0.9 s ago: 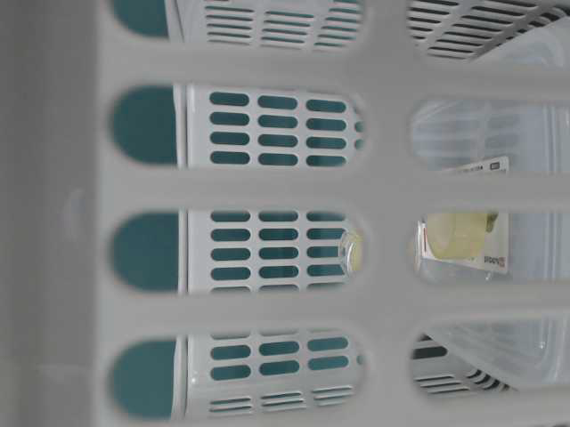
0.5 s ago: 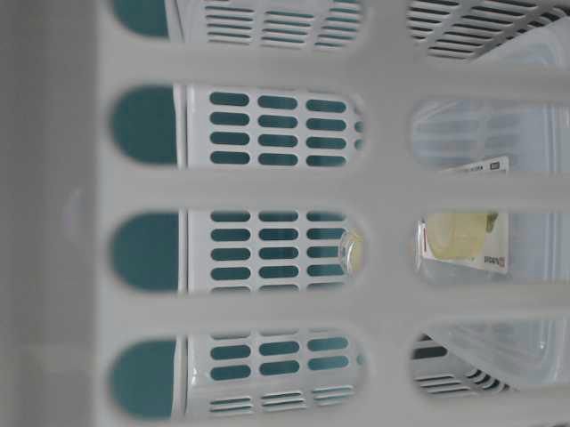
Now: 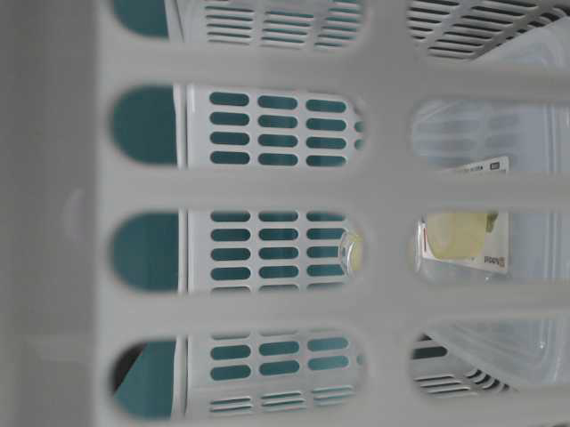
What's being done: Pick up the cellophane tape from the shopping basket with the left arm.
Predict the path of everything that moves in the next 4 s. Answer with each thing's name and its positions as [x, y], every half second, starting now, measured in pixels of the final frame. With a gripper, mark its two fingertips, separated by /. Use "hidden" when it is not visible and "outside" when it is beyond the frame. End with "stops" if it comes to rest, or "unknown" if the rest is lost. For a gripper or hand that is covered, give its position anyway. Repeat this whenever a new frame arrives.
yellowish cellophane tape roll: [456, 222] [456, 222] [456, 222] [460, 223] [328, 204] [182, 192] [117, 197] [124, 201] [130, 205]
black robot gripper: [141, 311]/[160, 320] [239, 252]/[248, 260] [387, 230]/[380, 218] [500, 218]/[483, 199] [361, 186]/[350, 188] [199, 166]/[194, 180] [129, 175]/[126, 186] [136, 179]/[133, 190] [143, 183]/[140, 193]

